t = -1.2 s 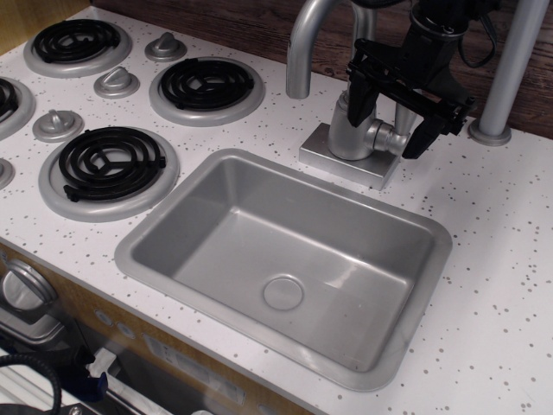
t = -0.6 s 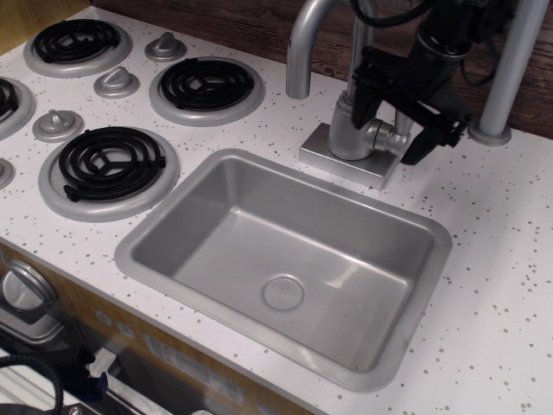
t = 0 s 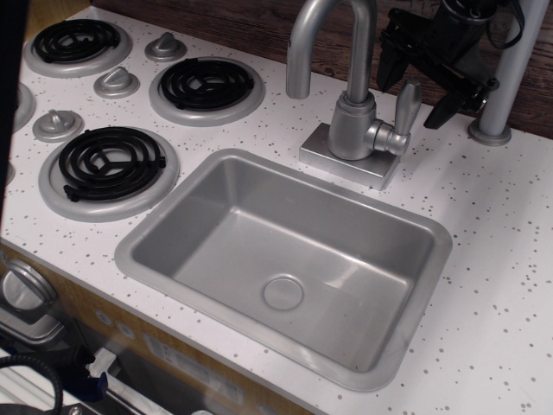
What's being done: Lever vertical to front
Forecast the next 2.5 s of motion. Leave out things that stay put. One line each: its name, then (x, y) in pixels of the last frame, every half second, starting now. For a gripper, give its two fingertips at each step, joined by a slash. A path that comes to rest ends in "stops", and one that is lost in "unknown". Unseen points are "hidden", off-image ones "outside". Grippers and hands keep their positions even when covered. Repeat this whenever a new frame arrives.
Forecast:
silver faucet lever: (404, 118) (404, 118) (398, 129) (391, 145) (387, 156) (387, 156)
black robot gripper: (383, 90)/(429, 127) (388, 94)/(422, 121) (381, 118)/(408, 135) (369, 147)/(397, 163) (364, 166)/(393, 181) (344, 157)/(397, 185)

